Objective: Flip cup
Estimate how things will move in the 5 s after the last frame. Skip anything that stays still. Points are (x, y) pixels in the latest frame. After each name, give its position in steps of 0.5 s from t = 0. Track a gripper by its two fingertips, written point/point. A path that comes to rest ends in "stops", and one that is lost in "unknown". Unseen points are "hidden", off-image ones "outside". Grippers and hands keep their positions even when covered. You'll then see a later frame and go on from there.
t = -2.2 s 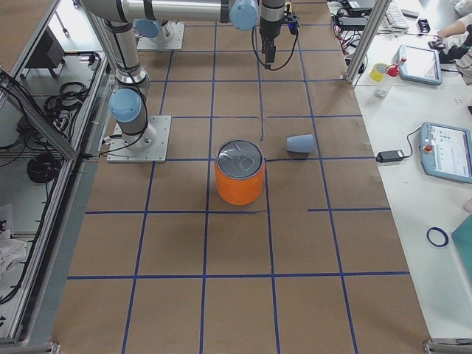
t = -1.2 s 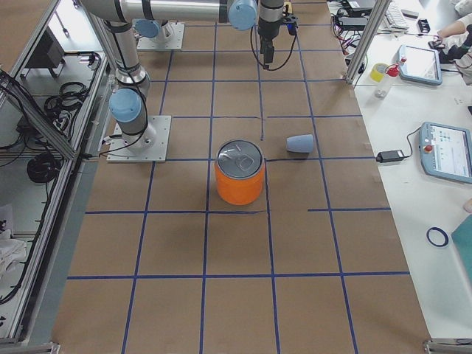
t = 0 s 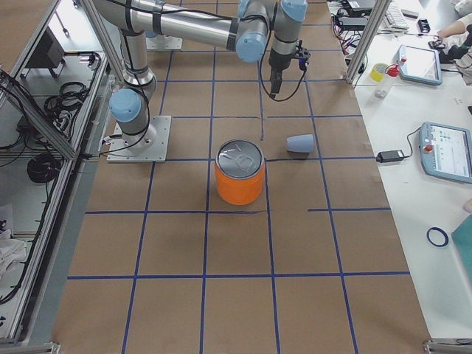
light blue cup: (300, 144) (300, 144) (300, 144) (300, 144) (303, 140) (307, 134) (301, 97) (286, 69) (276, 63) (268, 60) (268, 61)
left gripper: (273, 98)/(275, 90) (283, 122)/(285, 112) (294, 145)/(295, 134) (298, 152)/(299, 141) (302, 150)/(303, 140) (307, 144)/(306, 134) (304, 105)/(300, 98) (292, 72)/(282, 68) (283, 63)/(271, 61) (275, 57)/(262, 57) (275, 58)/(261, 58)

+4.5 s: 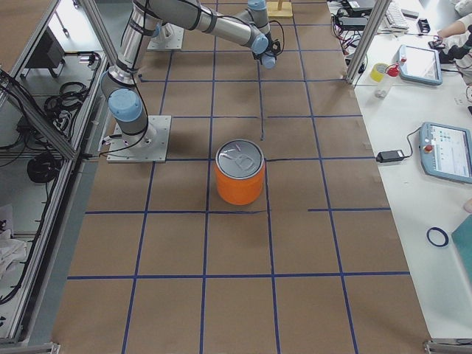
light blue cup: (268, 60) (268, 62) (269, 63) (269, 64) (268, 63) (268, 63) (269, 61) (276, 52) (282, 43) (287, 35) (284, 30)
left gripper: (274, 57)/(261, 57) (275, 58)/(261, 58) (276, 59)/(262, 60) (282, 59)/(266, 59) (295, 60)/(273, 57) (293, 71)/(282, 65) (289, 79)/(288, 71) (283, 76)/(282, 69) (276, 74)/(277, 66) (270, 71)/(272, 64) (268, 70)/(270, 63)
right gripper: outside outside outside outside (266, 53)/(266, 63) (266, 53)/(266, 63) (268, 51)/(267, 60) (277, 44)/(273, 50) (286, 37)/(278, 40) (292, 30)/(282, 31) (289, 26)/(279, 26)

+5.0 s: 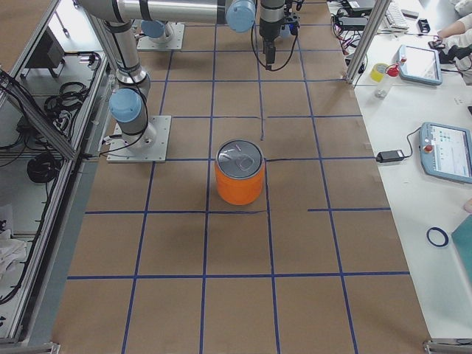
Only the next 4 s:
left gripper: (268, 70)/(270, 63) (267, 68)/(269, 61) (265, 68)/(267, 61) (263, 70)/(265, 63) (262, 71)/(263, 63) (260, 71)/(262, 63) stops

